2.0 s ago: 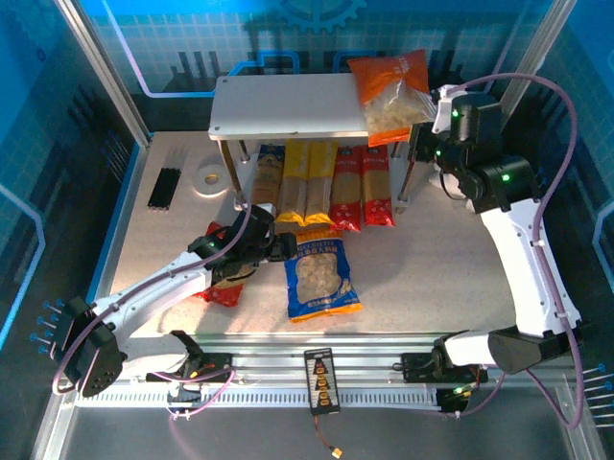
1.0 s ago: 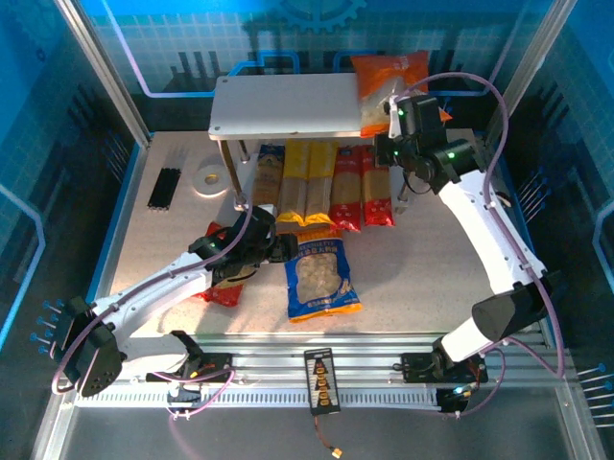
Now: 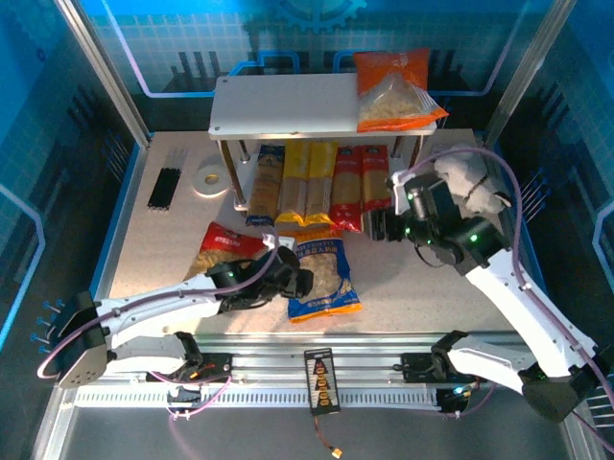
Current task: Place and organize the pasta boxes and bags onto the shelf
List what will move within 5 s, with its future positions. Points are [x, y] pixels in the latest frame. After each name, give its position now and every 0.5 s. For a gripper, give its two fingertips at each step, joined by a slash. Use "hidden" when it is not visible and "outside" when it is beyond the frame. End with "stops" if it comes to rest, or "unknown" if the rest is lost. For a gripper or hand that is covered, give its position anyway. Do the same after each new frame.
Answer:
blue pasta bag: [319, 274] [319, 274] [319, 274] [319, 274] [319, 274] [320, 275] [320, 276] [317, 277] [312, 279] [310, 260] [303, 211]
robot's left gripper: [280, 272]/[306, 277] [298, 273]/[330, 276] [298, 273]/[334, 273] [299, 275]/[334, 272] [310, 272]/[326, 271] [314, 272]/[326, 271] [319, 276]/[329, 276] [318, 280]/[318, 280] [311, 279]/[311, 279] [305, 260]/[306, 260] [295, 213]/[295, 213]
robot's right gripper: [368, 217]/[394, 212] [370, 249]/[402, 243] [387, 242]/[420, 239] [388, 243]/[421, 240] [389, 241]/[422, 239] [389, 241]/[422, 239] [390, 240]/[422, 239] [391, 237]/[424, 237] stops

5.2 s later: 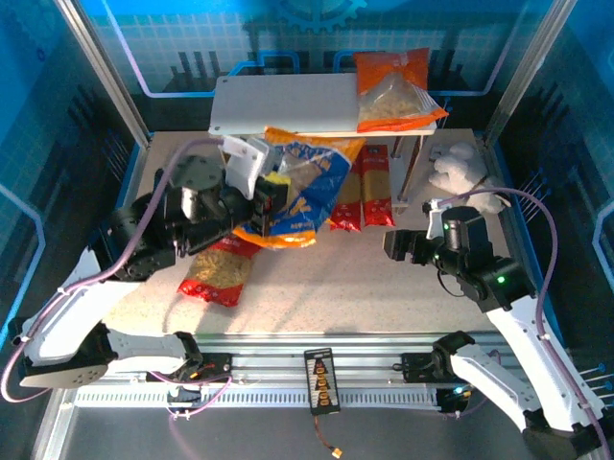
blue pasta bag: [298, 187] [304, 143] [310, 98] [312, 75] [318, 79] [324, 85] [327, 90] [326, 92] [325, 94] stops
robot's left gripper: [288, 180]/[289, 181] [291, 114]/[291, 114] [310, 80]/[310, 80] [302, 66]/[303, 66] [312, 73]/[312, 73] [321, 75]/[321, 75] [316, 78]/[344, 81] [309, 72]/[339, 76] [326, 72]/[345, 78] [339, 103]/[356, 112] [326, 102]/[354, 115]
robot's right gripper: [389, 236]/[422, 236] [373, 240]/[404, 236] [371, 240]/[402, 234] [372, 239]/[404, 232] [376, 236]/[408, 230] [380, 235]/[413, 229] [380, 235]/[412, 229] [382, 236]/[415, 231] stops

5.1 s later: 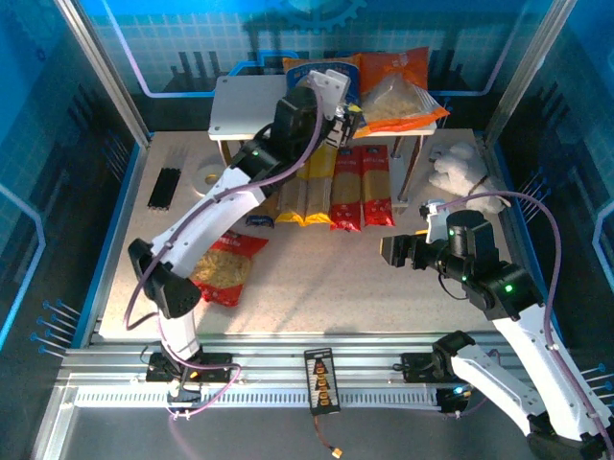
red pasta bag: [223, 265] [223, 265] [223, 265] [223, 265] [223, 265] [223, 265] [228, 265] [248, 265] [265, 267] stops
robot's left gripper: [322, 96]/[352, 109] [236, 136]/[269, 142] [216, 253]/[244, 253] [201, 257]/[230, 253] [190, 244]/[219, 240] [186, 243]/[216, 239] [185, 242]/[215, 239] [210, 252]/[237, 251] [229, 260]/[257, 260] [239, 262]/[268, 265] [243, 260]/[277, 266]
robot's right gripper: [385, 239]/[415, 235] [385, 240]/[415, 235] [377, 243]/[405, 237] [328, 308]/[350, 302] [254, 305]/[280, 300] [226, 296]/[253, 294] [233, 291]/[239, 291] [267, 288]/[268, 288] [275, 298]/[293, 297] [343, 256]/[369, 254] [391, 254]/[422, 253]

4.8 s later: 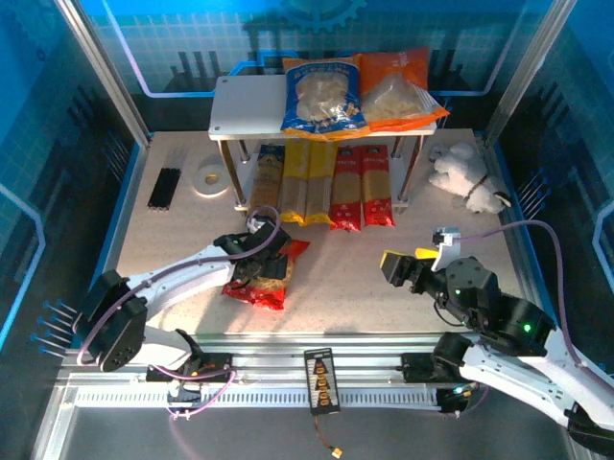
red pasta bag: [265, 269] [265, 269] [266, 269] [269, 265] [271, 267] [267, 259] [261, 248] [257, 185] [253, 118] [250, 81] [240, 71]
robot's left gripper: [241, 259]/[276, 264] [248, 262]/[281, 270] [251, 264]/[283, 272] [266, 267]/[279, 270] [274, 267]/[278, 268] [272, 271]/[276, 272] [258, 251]/[261, 252] [245, 179]/[249, 180] [242, 114]/[247, 115] [248, 79]/[253, 80] [242, 61]/[247, 62]
robot's right gripper: [386, 252]/[415, 251] [393, 253]/[424, 253] [394, 253]/[426, 252] [396, 252]/[428, 252] [397, 253]/[428, 252] [397, 252]/[429, 252] [389, 249]/[422, 248] [381, 246]/[415, 244] [380, 242]/[414, 240] [379, 238]/[412, 237] [382, 234]/[414, 234]

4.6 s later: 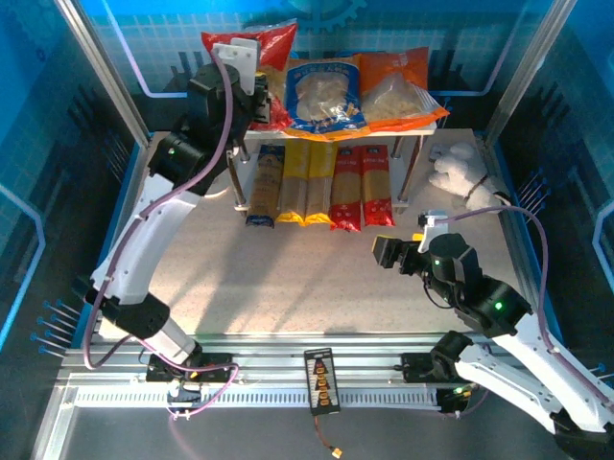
red pasta bag: [249, 75] [238, 70] [238, 77] [242, 83] [244, 83] [246, 85] [249, 91] stops
robot's left gripper: [249, 73]/[254, 74] [235, 62]/[240, 62] [238, 74]/[243, 74] [240, 78]/[245, 78] [244, 77]/[249, 77] [246, 78]/[252, 78] [240, 74]/[263, 73] [226, 74]/[248, 72] [232, 97]/[236, 97] [242, 117]/[246, 117] [242, 120]/[252, 121]

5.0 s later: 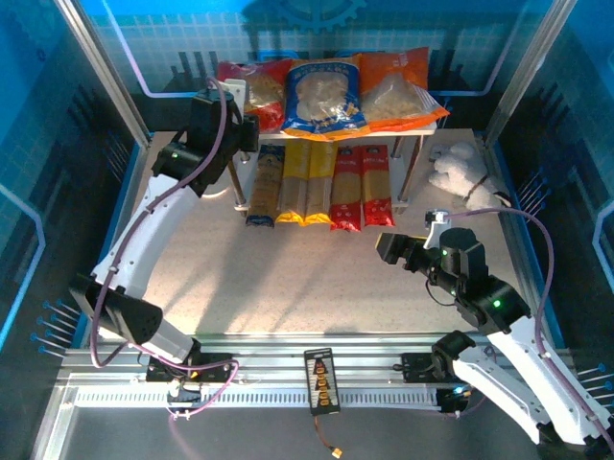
robot's left gripper: [242, 120]/[252, 121] [218, 122]/[236, 124] [187, 222]/[225, 221] [189, 234]/[227, 231] [189, 226]/[223, 223] [198, 219]/[232, 219] stops
robot's right gripper: [382, 235]/[410, 239] [383, 237]/[412, 241] [392, 234]/[425, 236] [390, 240]/[424, 241] [394, 244]/[429, 245] [396, 242]/[432, 244] [401, 235]/[439, 233] [415, 227]/[451, 230] [407, 220]/[441, 220] [398, 217]/[431, 213] [400, 213]/[432, 209]

